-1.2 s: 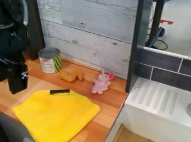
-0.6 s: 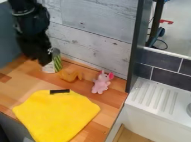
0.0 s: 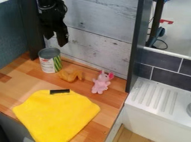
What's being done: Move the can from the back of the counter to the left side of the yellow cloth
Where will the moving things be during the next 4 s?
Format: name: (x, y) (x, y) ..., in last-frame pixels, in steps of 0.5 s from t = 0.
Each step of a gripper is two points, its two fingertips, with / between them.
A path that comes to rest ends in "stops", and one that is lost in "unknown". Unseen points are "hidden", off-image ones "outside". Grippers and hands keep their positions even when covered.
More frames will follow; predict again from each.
green and white tin can: (50, 60) (50, 60) (51, 61) (51, 62) (45, 71) (30, 82) (18, 90) (10, 95) (10, 95)
black robot gripper: (48, 38)/(62, 46) (50, 39)/(63, 46) (45, 44)/(59, 50) (42, 48)/(57, 53) (31, 61)/(46, 67) (19, 68)/(29, 79) (7, 76)/(14, 87) (0, 79)/(4, 89) (0, 65)/(1, 73)

